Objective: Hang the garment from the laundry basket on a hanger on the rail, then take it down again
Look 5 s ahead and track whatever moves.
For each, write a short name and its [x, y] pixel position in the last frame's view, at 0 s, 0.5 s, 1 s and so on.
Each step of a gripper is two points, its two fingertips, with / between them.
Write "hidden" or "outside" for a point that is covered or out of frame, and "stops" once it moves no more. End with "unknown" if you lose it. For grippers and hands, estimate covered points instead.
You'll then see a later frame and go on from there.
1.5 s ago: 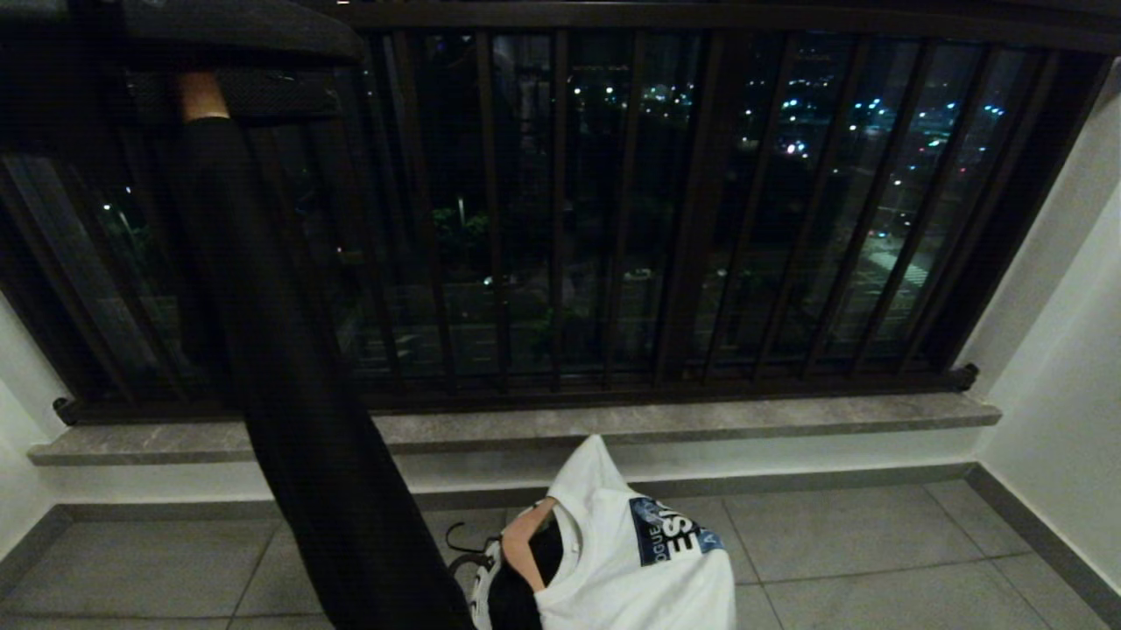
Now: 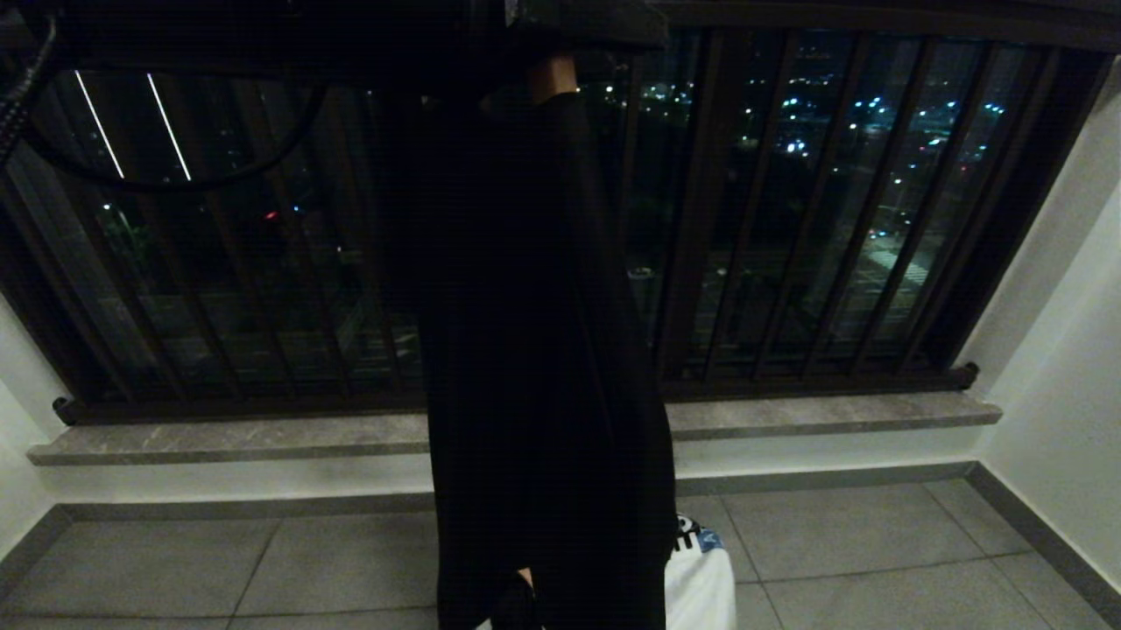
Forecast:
black garment: [540, 367] [543, 397] [547, 427] [547, 458] [538, 492] [530, 526] [531, 545] [537, 547] stops
wooden hanger with black hook: [524, 59] [541, 109] [559, 159] [576, 222] [591, 312] [606, 402] [626, 467] [644, 494] [654, 507] [660, 526] [657, 571]
black robot gripper: [669, 38]/[660, 23] [671, 122]/[662, 107] [673, 206]/[664, 192] [671, 289]/[662, 275] [659, 368]/[651, 354] [648, 448]/[641, 434] [647, 503]/[641, 489] [654, 524]/[649, 511] [661, 533]/[656, 520] [663, 545]/[663, 520] [660, 557]/[665, 502]

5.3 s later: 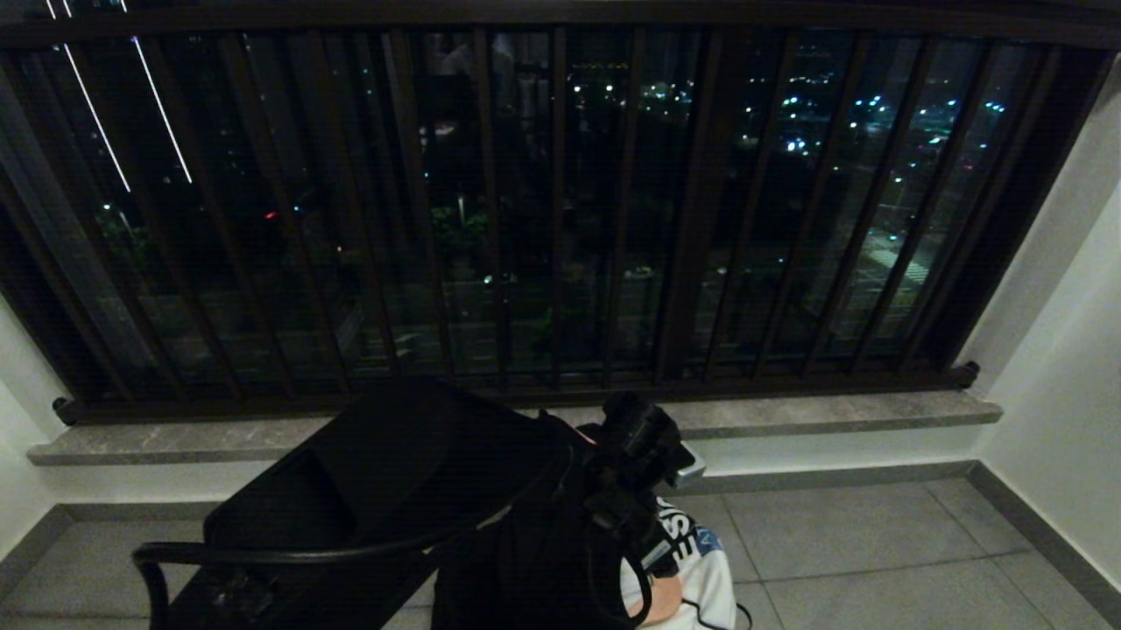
black robot gripper: [659, 553]/[662, 493] [636, 563]/[645, 495] [560, 560]/[573, 495] [337, 518]/[344, 493] outside outside outside outside outside outside outside

